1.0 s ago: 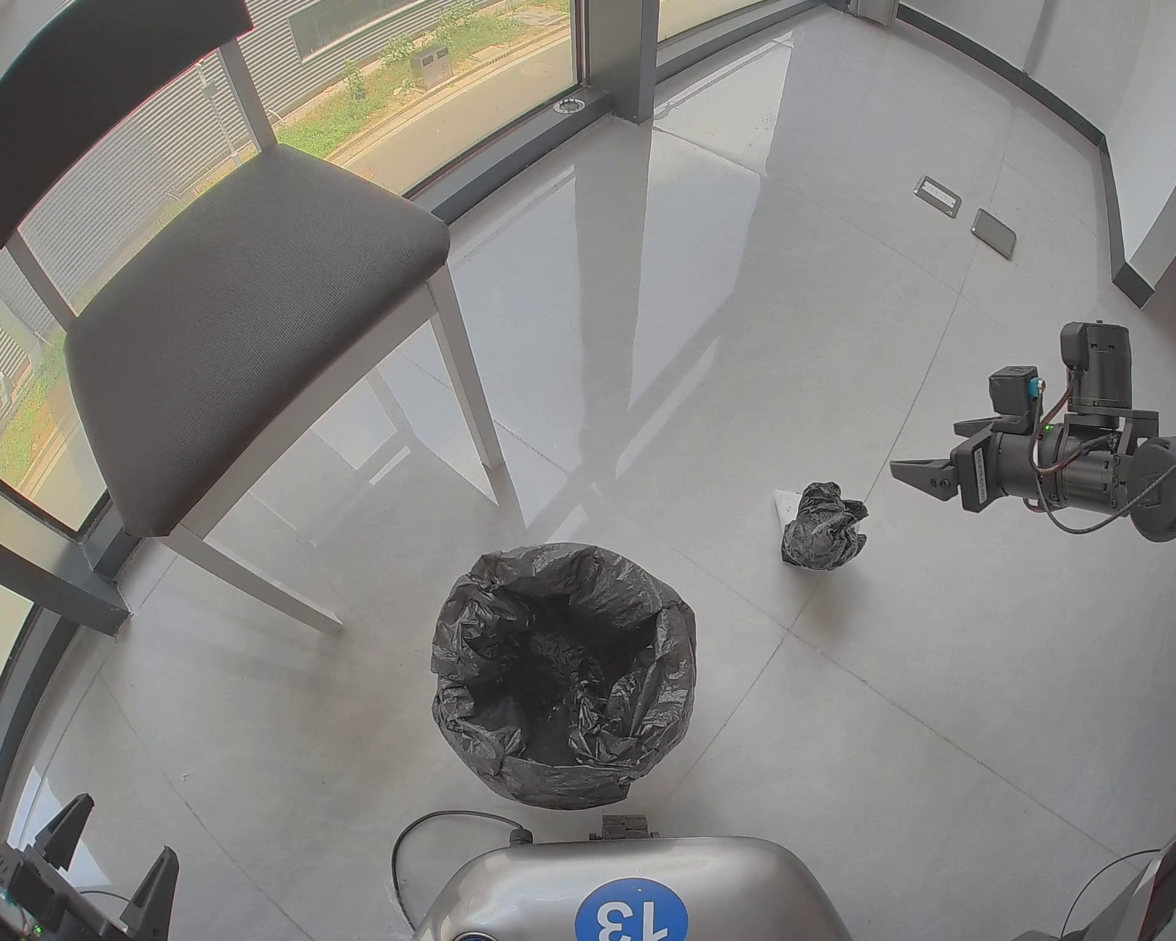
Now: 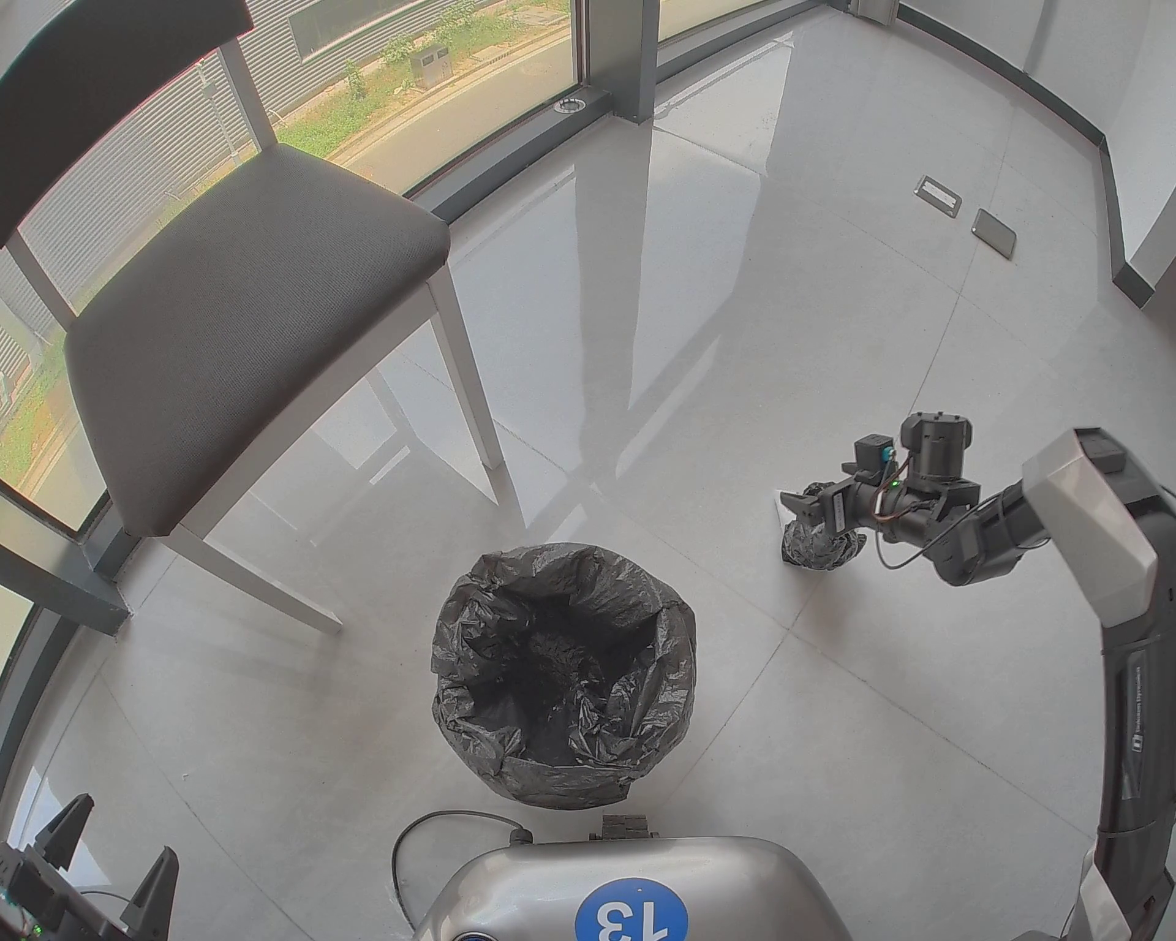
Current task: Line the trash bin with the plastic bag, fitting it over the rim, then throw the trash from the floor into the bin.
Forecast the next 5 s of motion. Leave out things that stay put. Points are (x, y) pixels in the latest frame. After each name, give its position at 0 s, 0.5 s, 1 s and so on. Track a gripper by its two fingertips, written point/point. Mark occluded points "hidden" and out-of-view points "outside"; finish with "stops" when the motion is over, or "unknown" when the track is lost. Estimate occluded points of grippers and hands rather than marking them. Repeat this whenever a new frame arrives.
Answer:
crumpled black and white plastic trash: (820, 526) (820, 526) (820, 527) (822, 537) (823, 538) (828, 477) (785, 478) (710, 540) (646, 597) (614, 643) (588, 682)
robot's right gripper: (781, 499)/(840, 474) (753, 539)/(809, 508) (774, 528)/(830, 488) (795, 559)/(846, 519) (830, 541)/(832, 539) (854, 450)/(857, 448) (787, 411)/(790, 407) (710, 517)/(713, 511) (626, 572)/(630, 566) (567, 685)/(633, 556) (628, 665)/(700, 557)

